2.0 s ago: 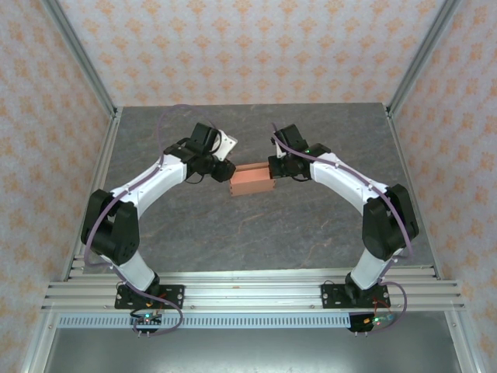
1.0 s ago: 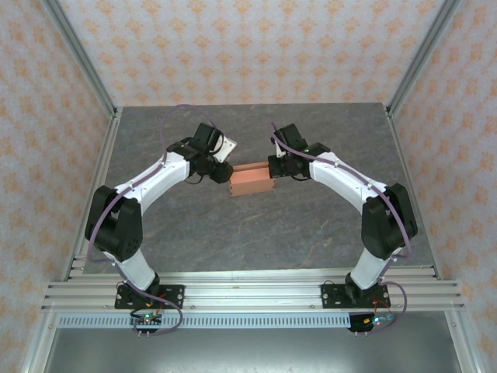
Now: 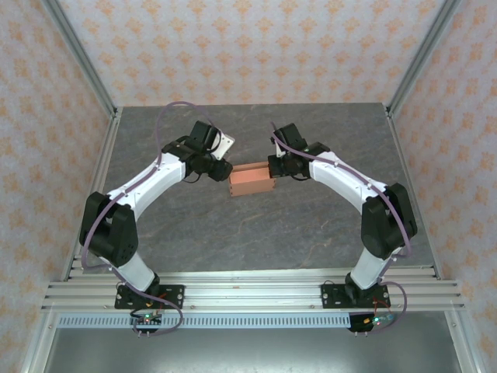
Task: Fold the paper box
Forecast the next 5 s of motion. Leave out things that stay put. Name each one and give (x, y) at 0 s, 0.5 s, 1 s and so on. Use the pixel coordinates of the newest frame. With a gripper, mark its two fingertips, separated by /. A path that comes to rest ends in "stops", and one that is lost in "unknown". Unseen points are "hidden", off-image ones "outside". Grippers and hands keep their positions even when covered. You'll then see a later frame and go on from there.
robot's left gripper: (219, 165)/(228, 170) (221, 164)/(228, 168) (223, 166)/(228, 169) (225, 167)/(226, 167) (225, 166)/(226, 166) (227, 164)/(227, 164) (226, 164)/(226, 164) (227, 162)/(227, 162) (228, 162)/(228, 162) (229, 160)/(229, 160) (230, 158)/(230, 158)

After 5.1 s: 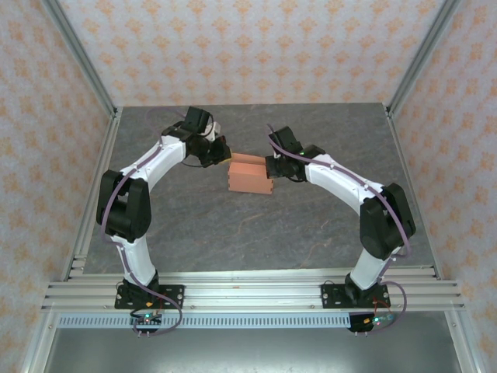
salmon paper box: (251, 173) (252, 180) (248, 177) (246, 172) (246, 178) (247, 176) (248, 171) (247, 162) (247, 160) (246, 159) (250, 162)
robot's left gripper: (230, 158)/(230, 158) (230, 163)/(230, 163) (225, 164)/(225, 164) (223, 159)/(223, 159) (224, 163)/(224, 163) (223, 162)/(223, 162) (221, 164)/(221, 164) (221, 162)/(221, 162) (221, 162)/(221, 162) (222, 161)/(222, 161) (229, 157)/(229, 157)
robot's right gripper: (275, 167)/(275, 167) (275, 169)/(275, 169) (272, 165)/(272, 165) (271, 160)/(271, 160) (270, 166)/(270, 166) (266, 167)/(276, 167) (264, 160)/(278, 159) (261, 162)/(273, 161) (252, 162)/(261, 161) (251, 164)/(257, 163) (250, 161)/(255, 161)

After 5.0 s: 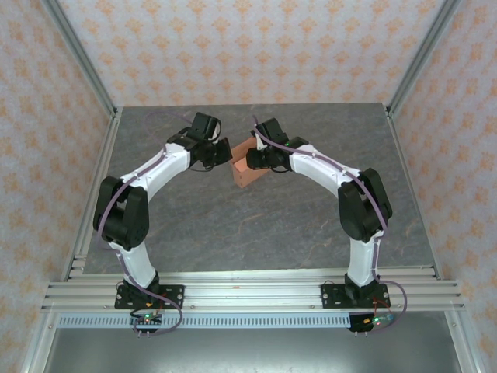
salmon paper box: (250, 162) (251, 161) (251, 162) (252, 163) (252, 163) (252, 164) (253, 165) (257, 167) stops
robot's right gripper: (250, 161)/(255, 161) (250, 160)/(255, 160) (251, 159)/(256, 159) (251, 159)/(255, 159) (251, 159)/(255, 159) (251, 159)/(255, 158) (251, 159)/(256, 158) (251, 162)/(260, 161) (269, 156)/(279, 154) (282, 160)/(294, 155) (279, 157)/(287, 153)

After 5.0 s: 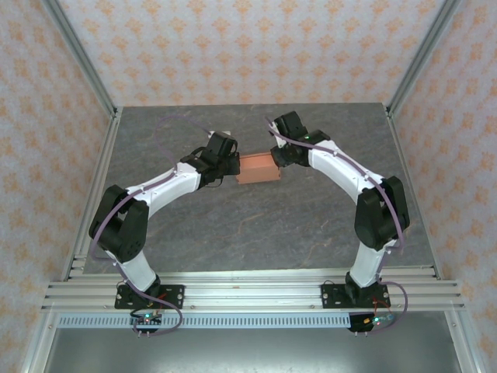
robot's right gripper: (279, 157)/(287, 153) (280, 155)/(280, 154) (277, 153)/(277, 153) (276, 158)/(276, 158) (276, 159)/(276, 159) (276, 158)/(276, 158) (276, 157)/(276, 157) (274, 156)/(274, 156) (272, 153)/(272, 153) stops

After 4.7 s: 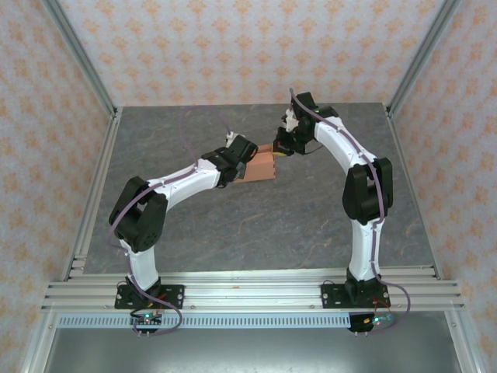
robot's left gripper: (230, 162)/(230, 162) (230, 161)/(230, 161) (230, 161)/(230, 161) (231, 161)/(231, 161) (233, 162)/(233, 162) (233, 163)/(233, 163) (231, 163)/(232, 163) (226, 165)/(233, 166) (227, 167)/(237, 169) (220, 158)/(232, 159) (218, 147)/(233, 143)

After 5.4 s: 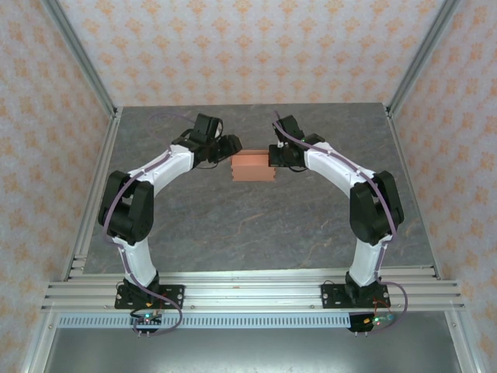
robot's left gripper: (227, 152)/(238, 146) (230, 155)/(237, 150) (231, 155)/(236, 152) (232, 155)/(235, 152) (232, 155)/(235, 153) (233, 157)/(236, 154) (232, 157)/(235, 155) stops
robot's right gripper: (277, 159)/(277, 159) (276, 159)/(276, 159) (277, 159)/(277, 159) (276, 159)/(278, 159) (274, 161)/(281, 161) (269, 164)/(277, 163) (272, 157)/(283, 156) (272, 154)/(282, 158) (269, 156)/(281, 163) (271, 160)/(283, 168) (271, 161)/(276, 166)

